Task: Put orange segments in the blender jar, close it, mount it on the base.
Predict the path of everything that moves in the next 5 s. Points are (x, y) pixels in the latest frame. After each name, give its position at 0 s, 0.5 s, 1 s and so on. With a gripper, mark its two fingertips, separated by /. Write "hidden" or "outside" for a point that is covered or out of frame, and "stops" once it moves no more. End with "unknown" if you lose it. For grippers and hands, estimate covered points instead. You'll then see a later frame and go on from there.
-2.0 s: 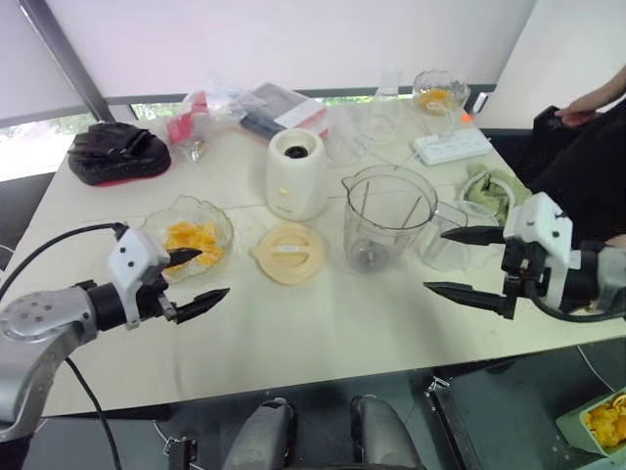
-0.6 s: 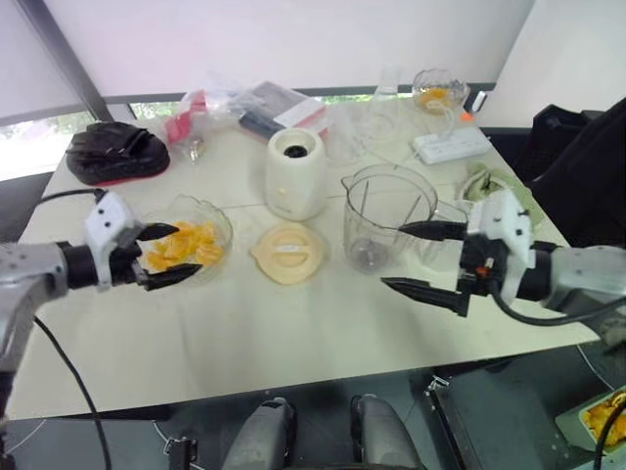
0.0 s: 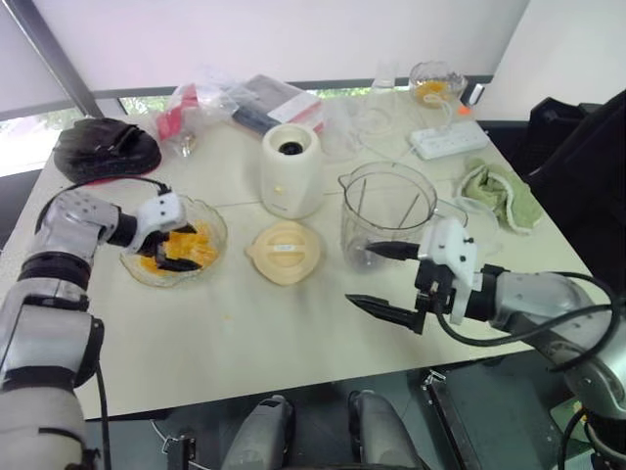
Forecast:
orange segment: (202, 237) (202, 237) (202, 237) (202, 237) (202, 237) (203, 238) (204, 237) (191, 221) (266, 79) (415, 117) (400, 206)
left gripper: (198, 231)/(202, 266) (200, 234)/(204, 267) (202, 236)/(205, 267) (203, 235)/(207, 266) (203, 236)/(207, 266) (215, 239)/(218, 250) (215, 238)/(218, 248) (192, 218)/(195, 223) (269, 74)/(273, 80) (418, 111)/(421, 122) (405, 153)/(411, 184)
right gripper: (365, 247)/(344, 296) (367, 256)/(343, 303) (369, 264)/(341, 309) (376, 268)/(347, 313) (383, 273)/(352, 316) (389, 272)/(356, 313) (388, 266)/(355, 310) (383, 263)/(354, 308) (380, 267)/(353, 312) (390, 278)/(358, 316) (409, 286)/(373, 319)

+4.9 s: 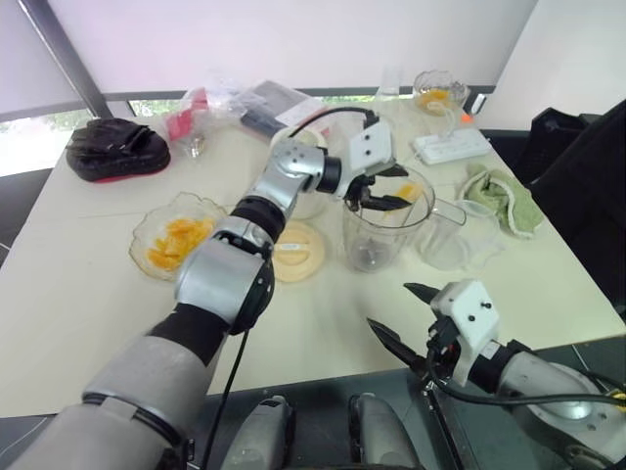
orange segment: (403, 199) (386, 236) (380, 245) (377, 246) stops
clear plastic measuring cup: (458, 235) (458, 235) (456, 235) (453, 236) (450, 235) (450, 235) (451, 237) (455, 240) (515, 174) (476, 116) (444, 136)
left gripper: (409, 173)/(412, 204) (391, 70)/(409, 104) (354, 123)/(373, 155) (312, 214)/(328, 245) (304, 235)/(319, 265) (302, 236)/(317, 267) (301, 234)/(316, 265) (301, 235)/(316, 266) (305, 232)/(319, 264) stops
right gripper: (403, 284)/(367, 318) (435, 293)/(397, 323) (473, 279)/(431, 296) (513, 260)/(465, 260) (518, 255)/(469, 252) (520, 247)/(476, 242) (504, 242)/(483, 244) (499, 238)/(487, 240) (573, 162)/(560, 164) (542, 65)/(529, 69) (497, 79)/(486, 83)

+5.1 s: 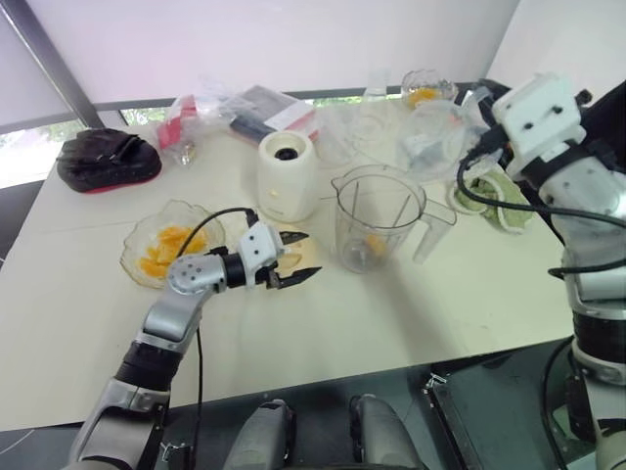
clear plastic measuring cup: (437, 140) (456, 159) (483, 181) (511, 203) (500, 213) (487, 220) (477, 228) (481, 235) (483, 236) (490, 239) (490, 239)
left gripper: (309, 235)/(322, 267) (309, 236)/(321, 268) (308, 236)/(321, 269) (307, 237)/(320, 269) (302, 241)/(314, 273) (297, 244)/(310, 276) (295, 246)/(308, 278) (297, 245)/(311, 277) (296, 234)/(307, 267) (281, 220)/(286, 251) (283, 234)/(280, 262)
right gripper: (488, 82)/(477, 86) (512, 111)/(501, 115) (546, 151)/(534, 155) (579, 191)/(566, 195) (566, 214)/(547, 212) (552, 229)/(525, 222) (548, 247)/(511, 235) (553, 262)/(511, 250) (530, 275)/(484, 269) (460, 254)/(419, 277) (394, 252)/(362, 293)

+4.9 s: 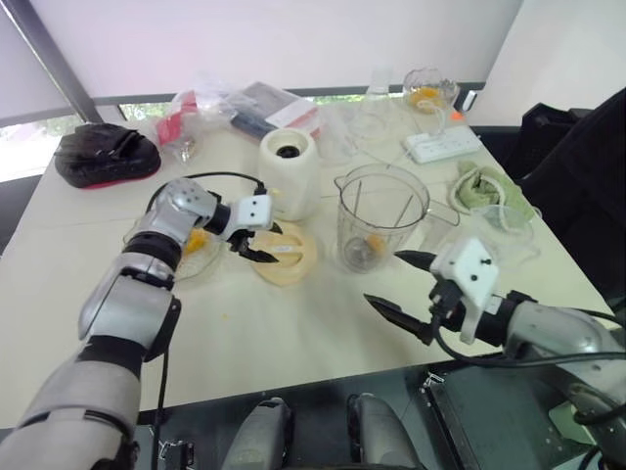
orange segment: (376, 244) (376, 244) (376, 244) (376, 244) (376, 244) (376, 244) (374, 244) (364, 241) (319, 241) stops
clear plastic measuring cup: (490, 239) (490, 239) (490, 239) (490, 239) (490, 239) (488, 238) (486, 238) (482, 235) (475, 230) stops
pale yellow blender lid: (284, 254) (284, 254) (285, 255) (287, 256) (299, 242) (296, 231) (283, 228) (254, 150) (318, 146) (317, 181) (311, 193)
clear blender jar: (379, 217) (379, 217) (379, 217) (379, 217) (379, 217) (379, 217) (377, 216) (367, 215) (316, 217) (312, 220) (312, 222)
left gripper: (283, 233)/(280, 261) (285, 235)/(283, 262) (293, 243)/(295, 262) (295, 245)/(298, 258) (307, 229)/(310, 243) (303, 218)/(308, 232) (291, 215)/(296, 230) (258, 131)/(267, 150) (330, 127)/(334, 149) (330, 168)/(330, 186) (326, 183)/(324, 200)
right gripper: (394, 254)/(363, 294) (391, 248)/(357, 289) (403, 247)/(365, 286) (424, 261)/(382, 291) (460, 253)/(412, 259) (466, 235)/(420, 234) (452, 226)/(415, 226) (427, 215)/(411, 218) (377, 209)/(361, 212) stops

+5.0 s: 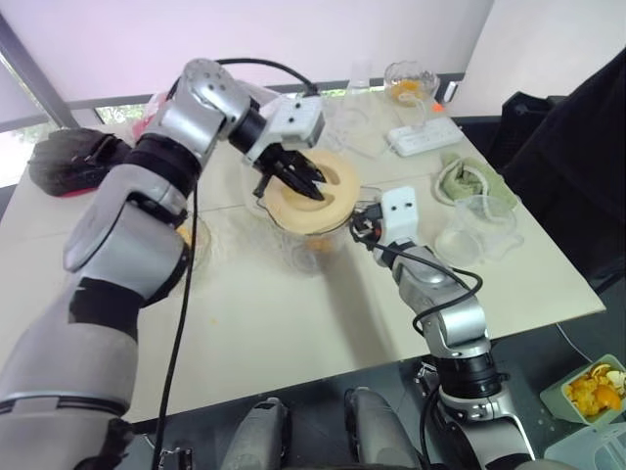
orange segment: (319, 244) (317, 249) (318, 252) (323, 252) (320, 250) (315, 250) (317, 248) (337, 186) (328, 130) (296, 87) (263, 88)
pale yellow blender lid: (312, 192) (303, 209) (306, 212) (313, 207) (309, 205) (304, 207) (306, 206) (332, 117) (310, 41) hidden (227, 2)
clear blender jar: (312, 221) (308, 227) (310, 229) (315, 230) (312, 229) (307, 229) (308, 228) (333, 155) (317, 95) (280, 55) (248, 53)
left gripper: (327, 182)/(325, 199) (319, 200)/(316, 215) (321, 203)/(319, 219) (325, 194)/(328, 209) (318, 186)/(327, 211) (303, 135)/(325, 160) (240, 169)/(277, 188) (226, 205)/(267, 223) (230, 222)/(271, 239) (225, 228)/(267, 245) (221, 231)/(264, 249)
right gripper: (373, 208)/(357, 212) (369, 211)/(353, 215) (371, 214)/(355, 219) (377, 213)/(361, 218) (374, 211)/(358, 216) (370, 211)/(354, 215) (372, 208)/(356, 213) (406, 118)/(391, 123) (386, 60)/(371, 65) (347, 23)/(333, 28) (317, 25)/(303, 30)

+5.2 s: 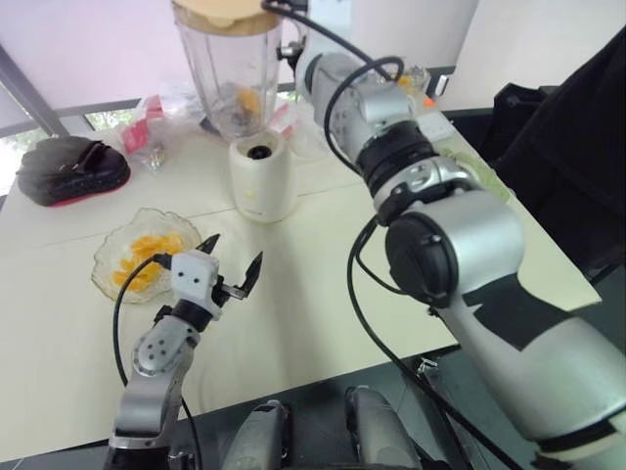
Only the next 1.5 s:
orange segment: (249, 102) (263, 123) (265, 131) (262, 132)
pale yellow blender lid: (227, 2) (243, 28) (241, 45) (234, 47)
clear blender jar: (235, 65) (250, 89) (249, 97) (246, 99)
right gripper: (304, 39)/(291, 44) (315, 67)/(301, 71) (318, 84)/(298, 88) (342, 118)/(296, 121)

